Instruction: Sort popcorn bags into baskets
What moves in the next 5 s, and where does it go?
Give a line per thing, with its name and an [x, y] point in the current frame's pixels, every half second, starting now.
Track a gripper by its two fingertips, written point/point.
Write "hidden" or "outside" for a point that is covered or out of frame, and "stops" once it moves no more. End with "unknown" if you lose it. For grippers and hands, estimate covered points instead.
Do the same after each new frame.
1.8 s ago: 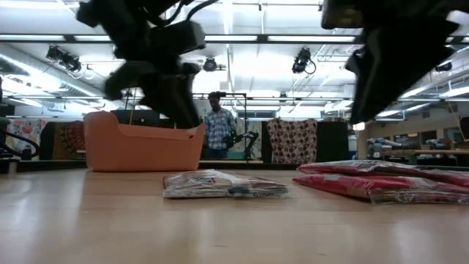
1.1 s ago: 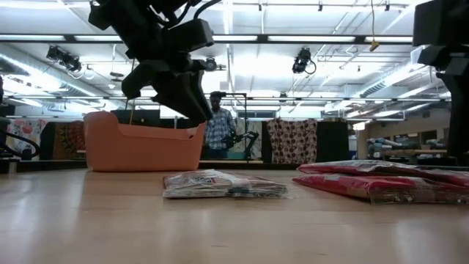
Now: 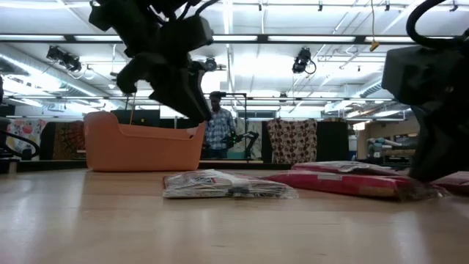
red popcorn bag: [346, 169] [344, 139] [311, 119] [287, 112] [228, 100] [175, 92] [154, 115] hidden hidden hidden hidden
robot's left gripper: [210, 119]/[204, 122] [252, 91]/[242, 93] [277, 96]/[271, 102] [273, 104]/[272, 106] [222, 88]/[221, 87] [174, 77]/[174, 76] [144, 104]/[144, 103] [145, 121]/[144, 119] [202, 112]/[197, 112] [247, 110]/[239, 113] [302, 149]/[293, 161]
robot's right gripper: [415, 182]/[414, 181] [398, 111]/[397, 111] [342, 73]/[342, 73] [317, 59]/[317, 61] [331, 26]/[333, 33] [349, 54]/[350, 59] [345, 57]/[345, 62] [341, 55]/[341, 60] [348, 87]/[344, 93] [397, 109]/[391, 112] [426, 104]/[422, 104]

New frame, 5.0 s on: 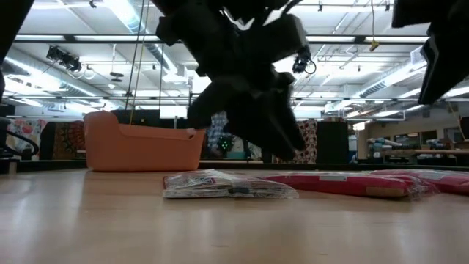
red popcorn bag: [346, 184] [339, 182] [320, 148] [290, 126] [302, 105] [297, 105] [287, 86] [260, 63] [214, 67] [171, 91] [150, 115]
robot's left gripper: [302, 149]/[293, 161] [300, 185]/[295, 194] [275, 138]/[275, 138] [268, 101]/[267, 100] [271, 82]/[271, 82] [274, 75]/[269, 71] [273, 81]/[268, 81] [258, 89]/[257, 89] [201, 73]/[200, 73] [160, 105]/[161, 104] [139, 132]/[140, 131]
robot's right gripper: [426, 104]/[422, 104] [402, 89]/[397, 93] [365, 84]/[355, 85] [340, 92]/[331, 85] [329, 104]/[324, 98] [326, 106]/[326, 105] [304, 78]/[304, 79] [293, 50]/[294, 53] [327, 34]/[326, 46] [328, 49]/[326, 59] [326, 45]/[323, 55]

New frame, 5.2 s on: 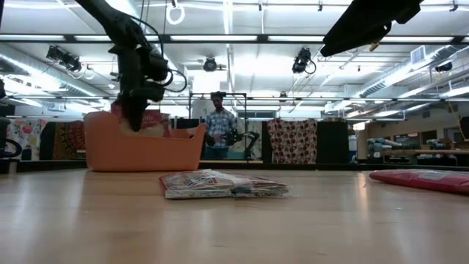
red popcorn bag: [223, 186] [223, 186] [223, 186] [223, 186] [223, 186] [223, 186] [226, 185] [226, 183] [232, 160] [244, 131] [244, 126]
robot's left gripper: [133, 132]/[137, 131] [145, 114]/[148, 116] [139, 129]/[140, 130] [163, 121]/[161, 121] [189, 126]/[179, 128] [194, 141]/[171, 149] [188, 177]/[159, 193] [172, 192]/[171, 193] [191, 142]/[190, 142] [202, 124]/[202, 124] [215, 120]/[209, 118]
robot's right gripper: [325, 45]/[323, 55] [324, 44]/[322, 54] [324, 43]/[322, 54] [325, 46]/[323, 56] [326, 47]/[323, 56] [327, 54]/[325, 63] [328, 58]/[326, 67] [327, 55]/[325, 66] [300, 64]/[292, 68] [266, 117]/[264, 103] [259, 120]/[259, 119]

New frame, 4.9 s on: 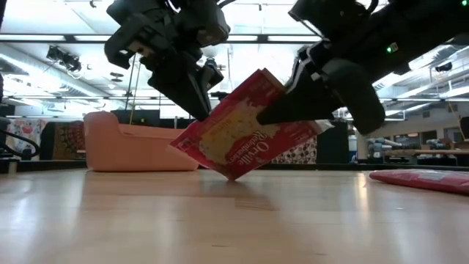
red popcorn bag: [246, 127] [237, 122] [215, 110] [193, 98] [169, 102] [161, 112] [157, 123] [153, 134] stops
red popcorn bag: [429, 180] [429, 180] [429, 180] [429, 180] [429, 180] [429, 180] [429, 180] [429, 180] [429, 180] [429, 180] [414, 178]
robot's left gripper: [210, 122]/[206, 121] [229, 113]/[215, 118] [212, 123]/[207, 125] [185, 99]/[184, 98] [162, 98]/[163, 97] [146, 101]/[147, 100] [135, 125]/[136, 123] [133, 122]/[135, 122] [174, 110]/[172, 109] [198, 96]/[192, 93] [194, 94]/[186, 91]
robot's right gripper: [259, 119]/[260, 117] [246, 112]/[248, 112] [236, 98]/[240, 99] [262, 86]/[269, 87] [267, 96]/[274, 96] [267, 95]/[274, 96] [267, 95]/[274, 96] [271, 101]/[277, 101] [334, 130]/[329, 131] outside/[467, 155] outside

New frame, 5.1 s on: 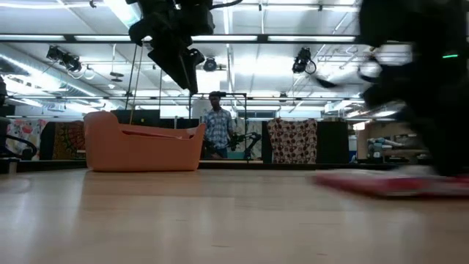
red popcorn bag: [410, 177] [352, 176] stops
red popcorn bag: [399, 184] [183, 181] [183, 181] [183, 181] [179, 151] [175, 121] [171, 92] [165, 106] [160, 120] [154, 133] [154, 133]
robot's left gripper: [195, 93]/[187, 90] [167, 106]/[147, 100] [159, 139]/[130, 151] [161, 167]/[134, 183] [152, 179]/[150, 180] [156, 85]/[155, 84] [154, 84]/[154, 84] [137, 101]/[137, 101] [122, 121]/[125, 118] [122, 120]/[126, 117] [156, 114]/[156, 112]
robot's right gripper: [452, 186]/[439, 181] [327, 133]/[321, 132] [341, 134]/[336, 131] [338, 131]/[334, 129] [338, 130]/[334, 128] [338, 129]/[334, 127] [333, 126]/[329, 124] [327, 122]/[323, 120] [326, 114]/[321, 113] [324, 113]/[318, 112] [322, 114]/[317, 112]

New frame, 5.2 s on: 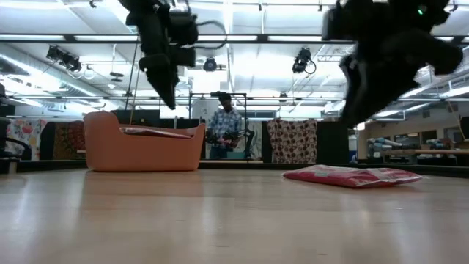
red popcorn bag: [352, 176] [352, 176] [308, 175] [270, 176] [251, 176] [248, 176] [251, 172] [255, 162] [258, 153] [259, 147] [259, 141]
robot's left gripper: [171, 110]/[170, 109] [198, 110]/[191, 111] [177, 138]/[162, 141] [195, 123]/[180, 127] [194, 125]/[179, 126] [217, 149]/[215, 151] [208, 182]/[203, 188] [204, 174]/[204, 175] [220, 140]/[220, 140] [226, 135]/[226, 135] [231, 126]/[231, 126]
robot's right gripper: [349, 128]/[342, 124] [398, 167]/[389, 157] [306, 142]/[299, 140] [323, 166]/[324, 160] [273, 136]/[273, 138] [300, 115]/[301, 116] [296, 115]/[294, 117] [279, 144]/[273, 138] [268, 151]/[262, 140] [264, 133]/[260, 115] [265, 138]/[265, 119]

